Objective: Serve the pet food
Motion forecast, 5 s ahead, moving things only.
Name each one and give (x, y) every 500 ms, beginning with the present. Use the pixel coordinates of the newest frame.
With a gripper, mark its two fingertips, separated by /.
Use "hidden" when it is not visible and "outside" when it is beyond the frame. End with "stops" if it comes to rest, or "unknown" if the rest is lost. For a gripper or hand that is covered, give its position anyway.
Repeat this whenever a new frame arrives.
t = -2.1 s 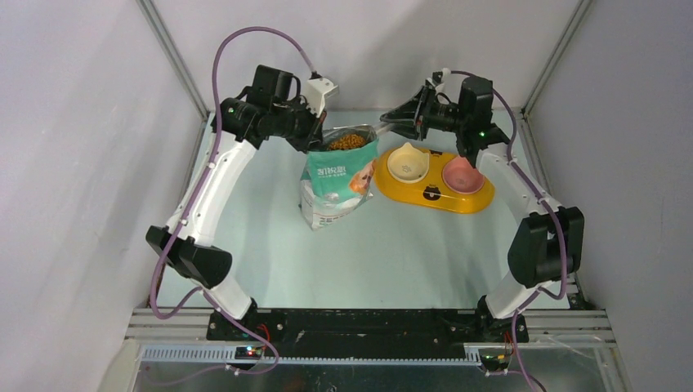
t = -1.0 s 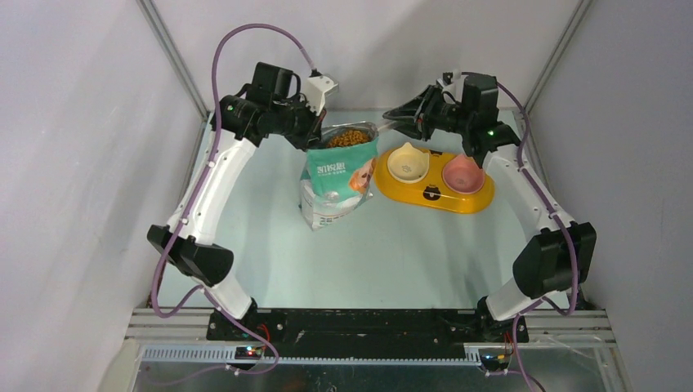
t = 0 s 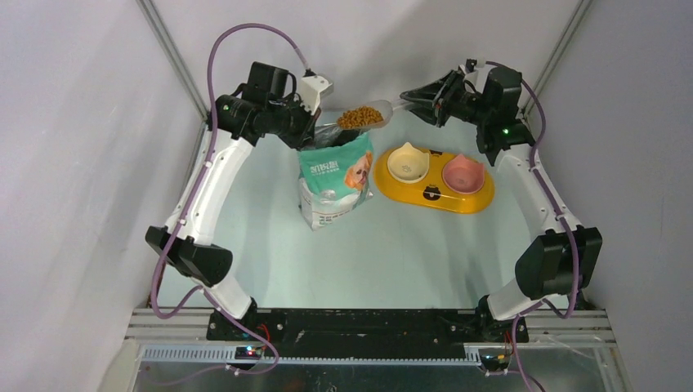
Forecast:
clear plastic scoop: (372, 114) (393, 102) (421, 103) (431, 120) (436, 138) (440, 149) (442, 158) (440, 162) (441, 159) (433, 155) (433, 143)
robot's left gripper: (314, 141)/(314, 141) (306, 142)/(306, 142) (303, 142)/(303, 142) (302, 146)/(302, 146) (301, 148)/(301, 148) (301, 150)/(301, 150) (301, 151)/(301, 151) (300, 152)/(300, 152) stops
robot's right gripper: (401, 96)/(401, 102) (424, 87)/(423, 93) (453, 92)/(452, 97) (462, 116)/(461, 122) (462, 130)/(462, 135) (463, 139)/(463, 143) (463, 149)/(465, 153) (457, 151)/(460, 155) (449, 147)/(453, 150) (437, 143)/(442, 144) (432, 126)/(437, 126)

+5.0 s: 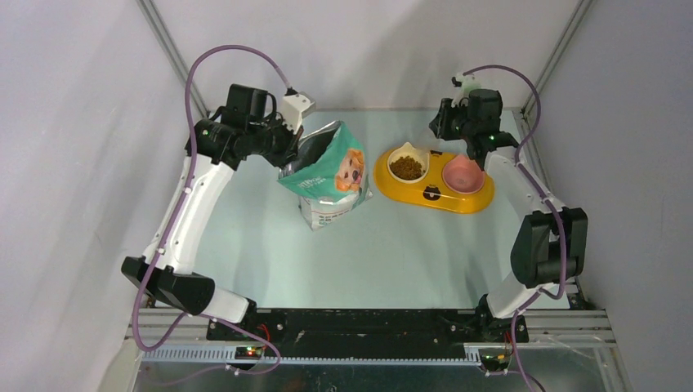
teal pet food bag: (328, 174) (329, 175) (330, 173) (332, 177) (334, 179) (339, 187) (338, 185) (336, 183) stops
clear plastic scoop: (433, 142) (441, 134) (391, 130) (331, 132) (335, 145) (344, 163) (337, 161) (337, 160) (338, 158) (339, 154) (339, 150)
robot's left gripper: (299, 157)/(299, 157) (300, 159)/(301, 159) (303, 161)/(304, 162) (315, 158)/(315, 158) (318, 163)/(318, 163) (333, 172)/(333, 172) (336, 160)/(336, 160) (336, 151)/(336, 151) (333, 150)/(333, 150) stops
robot's right gripper: (432, 125)/(438, 124) (451, 120)/(457, 118) (407, 119)/(412, 114) (345, 115)/(349, 109) (349, 139)/(354, 132) (356, 159)/(362, 154) (343, 154)/(349, 149) (339, 159)/(343, 154) stops

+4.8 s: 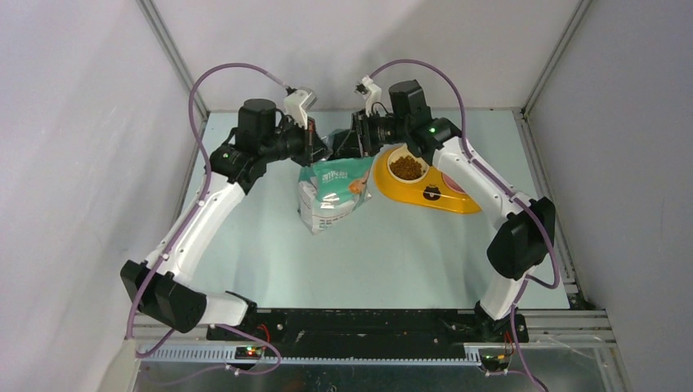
clear plastic scoop: (339, 152) (340, 147) (338, 142) (340, 140) (344, 140) (349, 139) (352, 139) stops
robot's left gripper: (331, 150)/(331, 150) (326, 150)/(326, 150) (317, 148)/(317, 148) (319, 150)/(319, 150) (318, 152)/(318, 152) stops
robot's right gripper: (335, 156)/(339, 154) (343, 145)/(346, 145) (342, 133)/(344, 135) (348, 130)/(351, 133) (357, 128)/(360, 131) (366, 122)/(369, 126) (370, 119)/(373, 123) stops

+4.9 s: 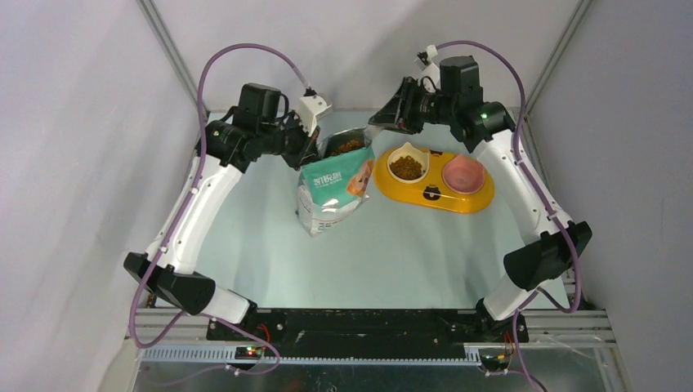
clear plastic scoop: (356, 140) (355, 140) (353, 140) (355, 140) (359, 135) (363, 131) (353, 141) (343, 151) (338, 157) stops
robot's left gripper: (320, 156)/(320, 156) (320, 156)/(320, 156) (318, 157)/(318, 157) (317, 157)/(317, 157) (318, 152)/(318, 152) (315, 152)/(315, 152) (330, 154)/(330, 154) (335, 151)/(335, 151) (335, 144)/(335, 144) stops
robot's right gripper: (372, 121)/(377, 123) (373, 121)/(377, 124) (369, 122)/(374, 123) (375, 122)/(378, 126) (386, 112)/(387, 117) (393, 109)/(393, 114) (382, 112)/(386, 112) (351, 134)/(356, 130) (334, 148)/(339, 144) (335, 157)/(339, 154) (337, 161)/(341, 159)

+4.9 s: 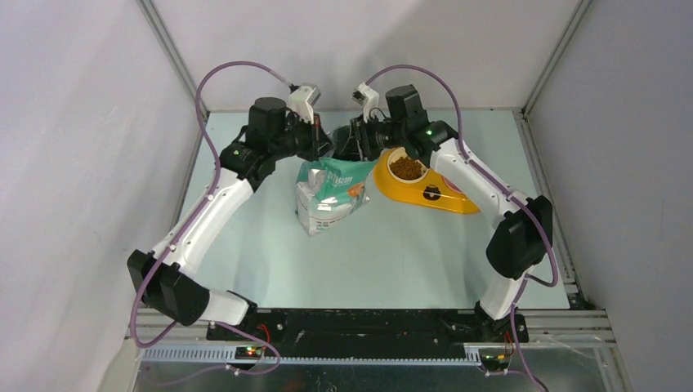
clear plastic scoop: (340, 156) (341, 154) (346, 151) (353, 148) (351, 143) (351, 142) (351, 143) (349, 144) (348, 144) (348, 143) (356, 139)
robot's left gripper: (334, 145)/(334, 145) (335, 145)/(335, 145) (331, 146)/(331, 146) (325, 154)/(325, 154) (318, 154)/(318, 154) stops
robot's right gripper: (337, 161)/(340, 158) (344, 154)/(347, 154) (358, 140)/(361, 142) (372, 130)/(374, 134) (374, 121)/(375, 125) (372, 120)/(374, 124) (369, 123)/(373, 126) (367, 124)/(370, 125) (372, 124)/(374, 128) (375, 123)/(376, 128) (380, 121)/(379, 127)

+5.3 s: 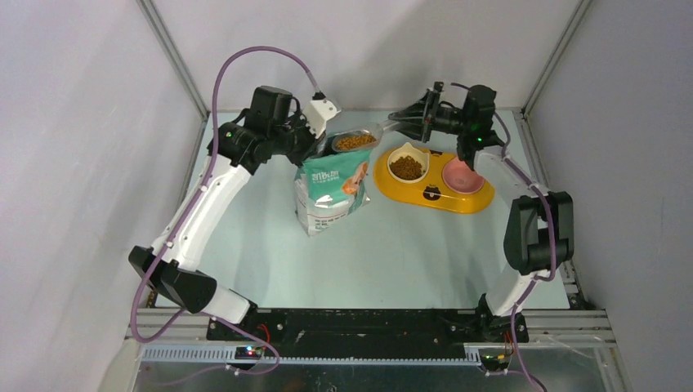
clear plastic scoop: (362, 136) (422, 128) (472, 144) (484, 164) (482, 176) (480, 179) (480, 176) (458, 141) (416, 131) (374, 138) (364, 148)
robot's left gripper: (316, 150)/(316, 150) (309, 149)/(309, 149) (310, 151)/(310, 151) (311, 153)/(311, 153) (312, 156)/(312, 156) (312, 157)/(312, 157) (314, 149)/(320, 154) (319, 148)/(319, 148) (328, 157)/(328, 157) (336, 163)/(336, 163) (335, 162)/(335, 162)
robot's right gripper: (389, 118)/(389, 123) (450, 115)/(448, 121) (502, 140)/(500, 145) (513, 161)/(513, 165) (512, 172)/(514, 177) (498, 168)/(503, 171) (500, 164)/(506, 167) (477, 133)/(483, 132) (437, 105)/(441, 101) (394, 123)/(398, 118) (376, 136)/(379, 131)

